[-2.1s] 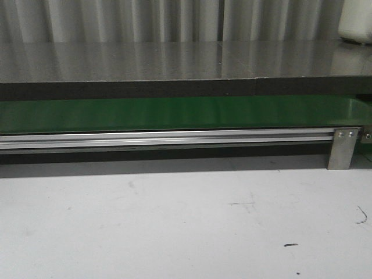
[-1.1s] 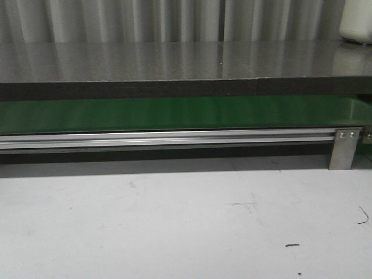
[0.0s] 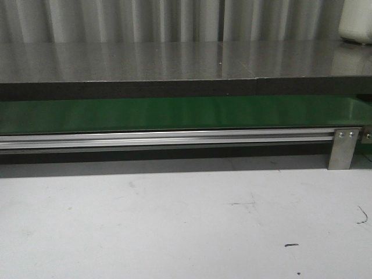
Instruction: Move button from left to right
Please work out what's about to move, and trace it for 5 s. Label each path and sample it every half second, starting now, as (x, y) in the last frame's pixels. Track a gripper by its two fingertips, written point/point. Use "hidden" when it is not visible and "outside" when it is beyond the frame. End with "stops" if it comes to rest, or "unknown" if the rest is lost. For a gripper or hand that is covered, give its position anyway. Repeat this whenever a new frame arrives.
black push button with orange cap: hidden hidden (2, 106) (13, 108) (35, 108) (59, 108) (86, 107) (113, 107) (141, 106) (168, 105) (194, 105)

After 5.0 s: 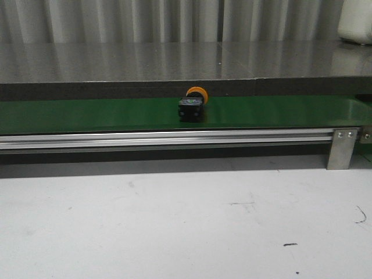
black push button with orange cap: (193, 105) (220, 104) (246, 103) (271, 102) (296, 102) (313, 101) hidden hidden hidden hidden hidden
right gripper: outside outside outside outside (292, 84)/(341, 83) (294, 111)/(328, 108) outside outside outside outside outside

